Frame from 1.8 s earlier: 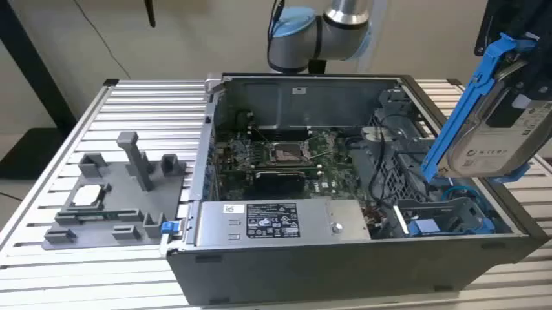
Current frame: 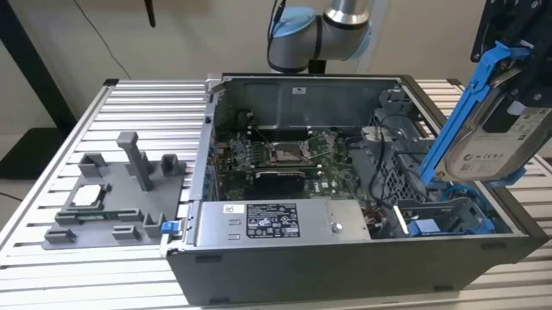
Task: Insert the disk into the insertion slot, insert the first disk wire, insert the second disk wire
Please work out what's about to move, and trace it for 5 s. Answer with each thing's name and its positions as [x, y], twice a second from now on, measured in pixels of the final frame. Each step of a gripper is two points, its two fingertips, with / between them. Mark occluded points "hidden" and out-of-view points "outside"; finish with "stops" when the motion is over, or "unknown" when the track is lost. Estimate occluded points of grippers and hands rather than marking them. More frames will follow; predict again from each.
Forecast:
hard disk in blue caddy: [502, 121] [500, 123] [499, 125] [497, 127] [496, 128] [494, 130] [493, 132] [492, 134] [490, 137] stops
gripper: [484, 120]/[484, 120] [482, 124]/[482, 124] [480, 126]/[480, 126] [479, 127]/[479, 127] [479, 128]/[479, 128] [478, 129]/[478, 129] [477, 130]/[477, 130] [475, 133]/[475, 133] [473, 135]/[473, 135] stops

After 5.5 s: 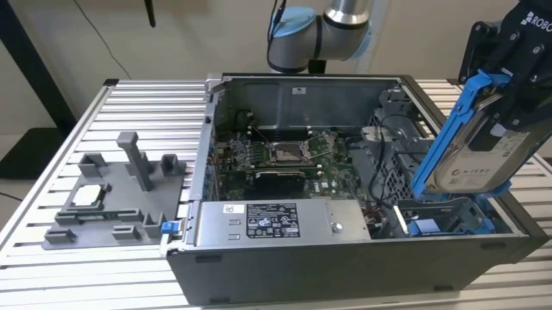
hard disk in blue caddy: [487, 140] [484, 144] [483, 148] [482, 151] [481, 153] [481, 153] [481, 155] [478, 157] [475, 161] [472, 165] [469, 169]
gripper: [471, 139]/[471, 139] [468, 143]/[468, 143] [466, 148]/[466, 148] [467, 151]/[467, 151] [467, 152]/[467, 152] [467, 152]/[467, 152] [466, 152]/[466, 152] [464, 155]/[464, 155] [460, 160]/[460, 160] [457, 162]/[457, 162] [454, 166]/[454, 166]

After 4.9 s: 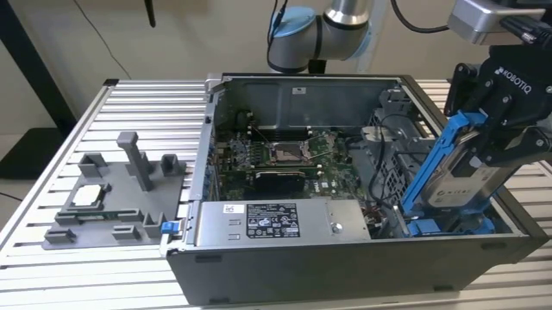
hard disk in blue caddy: [469, 168] [466, 171] [463, 175] [460, 179] [452, 191] [443, 204] [435, 218] [426, 232] stops
gripper: [454, 165]/[454, 165] [451, 169]/[451, 169] [448, 172]/[448, 172] [445, 177]/[445, 177] [442, 182]/[442, 182] [441, 184]/[441, 184] [430, 151]/[466, 206] [434, 144]/[470, 199] [431, 137]/[466, 191] [426, 129]/[456, 181] [425, 125]/[454, 177]

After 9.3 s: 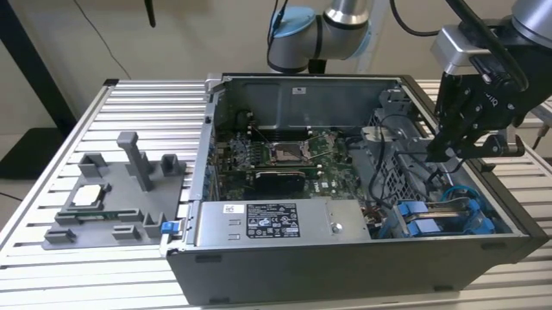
gripper: [428, 124]/[456, 176] [427, 126]/[454, 177] [434, 155]/[434, 155] [434, 155]/[434, 155] [434, 155]/[434, 155] [434, 155]/[434, 155] [434, 158]/[434, 158] [436, 163]/[436, 163] [438, 168]/[438, 168] [440, 174]/[440, 174] [443, 180]/[443, 180]

